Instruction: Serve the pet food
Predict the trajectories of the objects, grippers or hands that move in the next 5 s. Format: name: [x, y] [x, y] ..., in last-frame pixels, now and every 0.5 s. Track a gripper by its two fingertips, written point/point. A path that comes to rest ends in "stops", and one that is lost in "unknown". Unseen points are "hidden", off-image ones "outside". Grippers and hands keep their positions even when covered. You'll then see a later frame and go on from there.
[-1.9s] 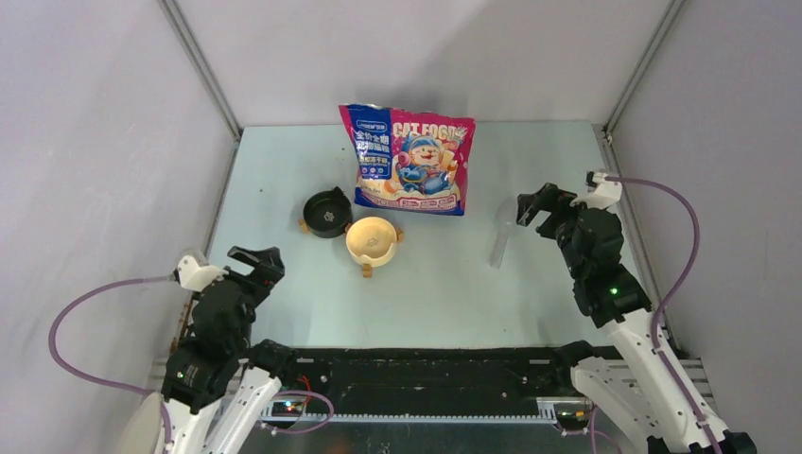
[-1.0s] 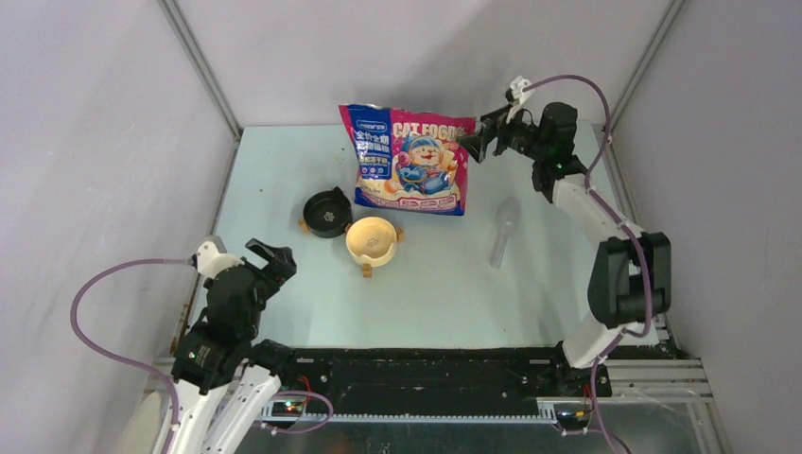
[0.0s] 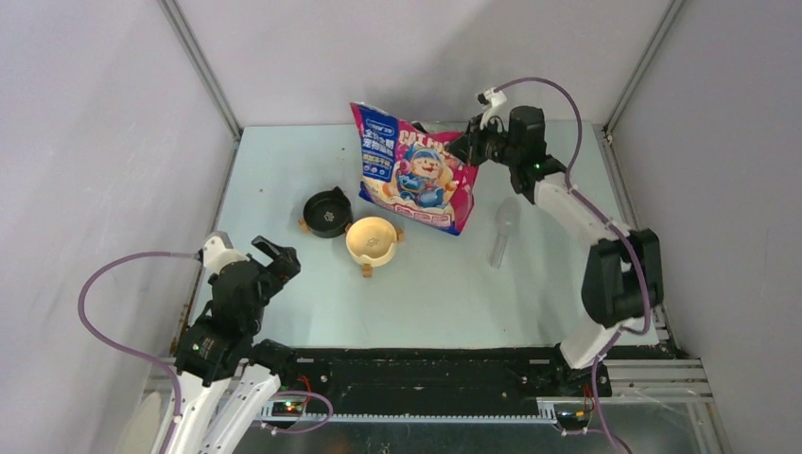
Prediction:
pink and blue cat food bag: [416, 171] [435, 207] [439, 229] stops
robot's left gripper: [263, 272]/[292, 249] [267, 272]/[297, 250] [349, 236]/[375, 226] [415, 196]/[442, 192] [423, 198]/[449, 195] [427, 200]/[445, 197] [433, 202]/[448, 199] [435, 205]/[449, 202] stops
robot's right gripper: [448, 146]/[448, 146] [461, 197]/[461, 197] [455, 232]/[455, 232] [455, 231]/[455, 231] [450, 228]/[450, 228] [449, 229]/[449, 229] [439, 233]/[461, 227] [459, 199]/[491, 195] [464, 203]/[492, 200] [459, 195]/[487, 192] [463, 194]/[488, 191]

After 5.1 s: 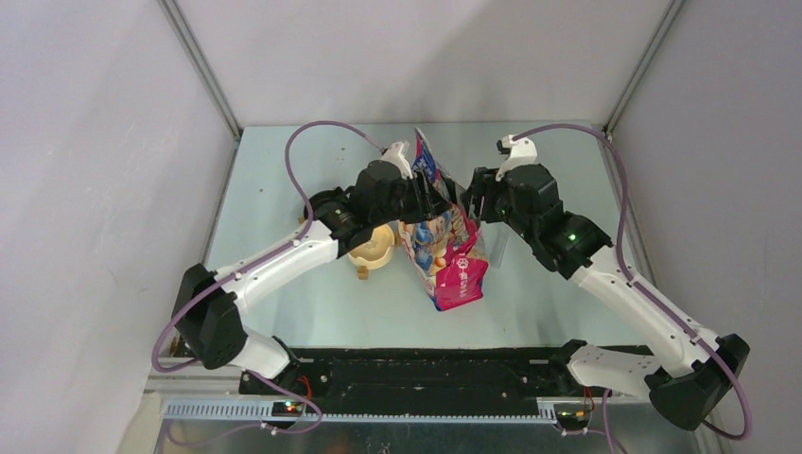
pink and blue cat food bag: [442, 229] [442, 229] [443, 229] [442, 229] [443, 230] [448, 233] [451, 243] stops
robot's left gripper: [437, 208]/[451, 206] [424, 207]/[450, 204] [417, 187]/[444, 183] [433, 199]/[454, 194] [444, 197]/[448, 197] [421, 212]/[421, 212] [408, 218]/[408, 218] [385, 203]/[420, 205] [340, 217]/[376, 216] [287, 263]/[321, 249] [282, 273]/[314, 257]
robot's right gripper: [464, 195]/[486, 193] [458, 202]/[458, 202] [454, 203]/[454, 203] [454, 203]/[454, 203] [454, 205]/[454, 205] [495, 201]/[495, 201] [496, 222]/[496, 222] [468, 225]/[499, 215] [519, 189]/[557, 197] [517, 208]/[551, 223] [498, 227]/[527, 238]

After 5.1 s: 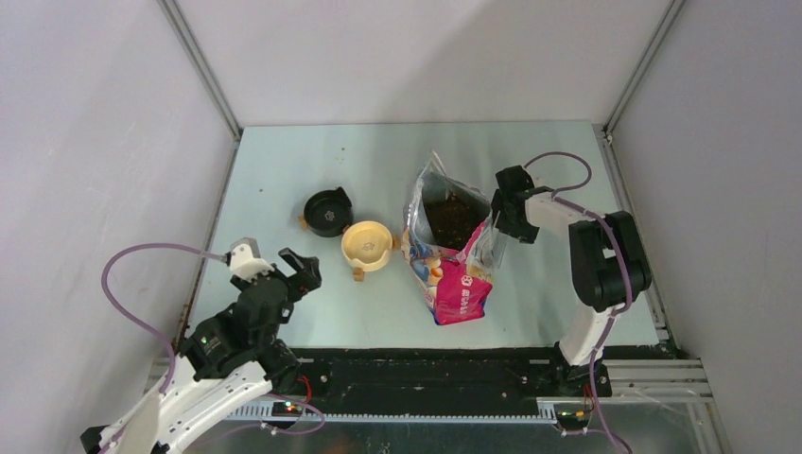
clear plastic scoop: [504, 228] [507, 230] [526, 215] [538, 186] [514, 183] [491, 185] [483, 188] [463, 198] [425, 229] [422, 270] [443, 295]
robot's left gripper: [283, 274]/[314, 258] [287, 274]/[319, 259] [295, 271]/[326, 256] [326, 251]/[354, 245] [443, 224]/[457, 244] [470, 231]/[476, 259] [483, 252]/[483, 258] [452, 240]/[457, 247] [394, 275]/[400, 284] [362, 311]/[367, 321] [373, 318]/[376, 329]
robot's right gripper: [494, 230]/[522, 239] [505, 233]/[512, 236] [521, 221]/[529, 225] [533, 193]/[539, 195] [488, 198]/[492, 197] [472, 200]/[475, 197] [467, 206]/[469, 201] [465, 230]/[479, 208] [457, 245]/[475, 224] [454, 282]/[470, 262] [453, 290]/[471, 284]

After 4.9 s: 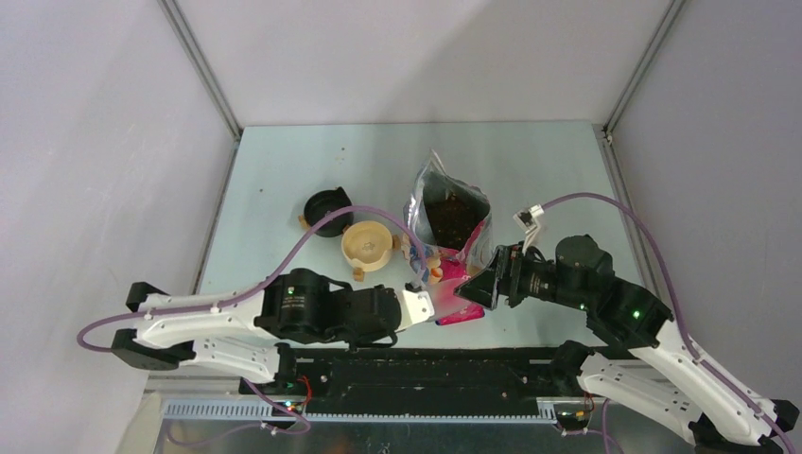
clear plastic scoop: [442, 295] [449, 293] [450, 290] [455, 280] [458, 272] [454, 269] [451, 271] [451, 272] [451, 274] [450, 274] [444, 272]
robot's left gripper: [372, 318]/[376, 329] [383, 307]/[386, 319] [388, 288]/[402, 334] [354, 253]/[378, 274] [405, 253]/[420, 261] [412, 272]/[417, 279] [412, 277]/[414, 281] [418, 280]/[419, 282] [419, 279]/[420, 280] [419, 278]/[420, 279] [408, 277]/[409, 280]
robot's right gripper: [454, 289]/[473, 283] [453, 300]/[462, 297] [458, 292]/[459, 292] [479, 279]/[480, 279] [479, 270]/[480, 270] [472, 268]/[473, 268] [466, 270]/[467, 270] [468, 272]/[469, 272] [469, 272]/[469, 272] [468, 273]/[469, 273] [469, 272]/[483, 268]

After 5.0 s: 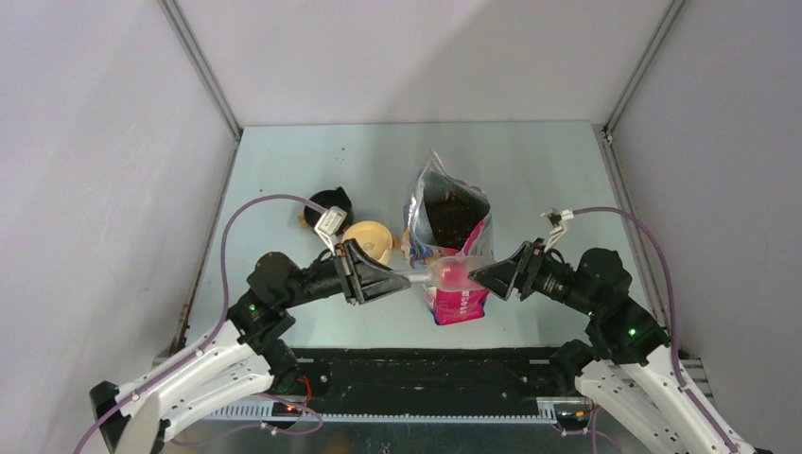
pink and blue cat food bag: [450, 242] [450, 242] [450, 242] [451, 243] [455, 246] [458, 251] [441, 255] [430, 261] [430, 262] [431, 262] [439, 263]
clear plastic scoop: [445, 273] [420, 247] [394, 224] [381, 221] [380, 223] [378, 227] [369, 243] [382, 255] hidden hidden [415, 250]
robot's left gripper: [409, 278]/[410, 280] [382, 262]/[383, 265] [364, 242]/[368, 244] [350, 240]/[355, 241] [350, 243]/[355, 244] [346, 247]/[351, 248] [338, 263]/[342, 262] [364, 266]/[370, 263] [360, 272]/[367, 268] [377, 269]/[385, 266] [398, 271]/[404, 268]
robot's right gripper: [468, 273]/[482, 268] [490, 241]/[516, 235] [473, 199]/[509, 198] [484, 208]/[487, 207] [508, 203]/[508, 203] [484, 214]/[484, 214] [439, 223]/[439, 223] [413, 235]/[413, 235] [411, 235]/[411, 235] [412, 235]/[412, 235] [439, 230]/[439, 230]

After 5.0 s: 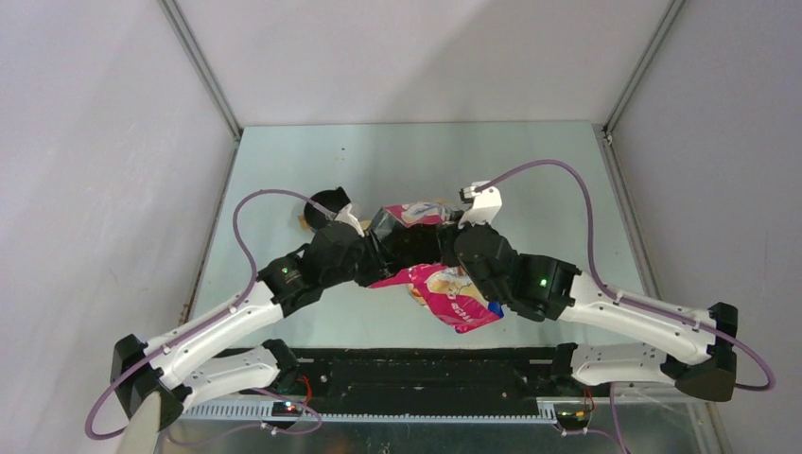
clear plastic scoop: [415, 250] [441, 242] [427, 243] [413, 243] [420, 243] [412, 240] [415, 242] [414, 242] [410, 241] [405, 237] [400, 232]
robot's left gripper: [400, 270]/[406, 267] [421, 252]/[425, 249] [389, 255]/[392, 253] [380, 262]/[383, 259] [391, 255]/[396, 253] [383, 259]/[385, 257] [385, 264]/[385, 262] [386, 264]/[385, 263] [379, 263]/[378, 261] [374, 261]/[373, 259] [367, 256]/[366, 254]
robot's right gripper: [441, 229]/[441, 229] [482, 220]/[482, 220] stops

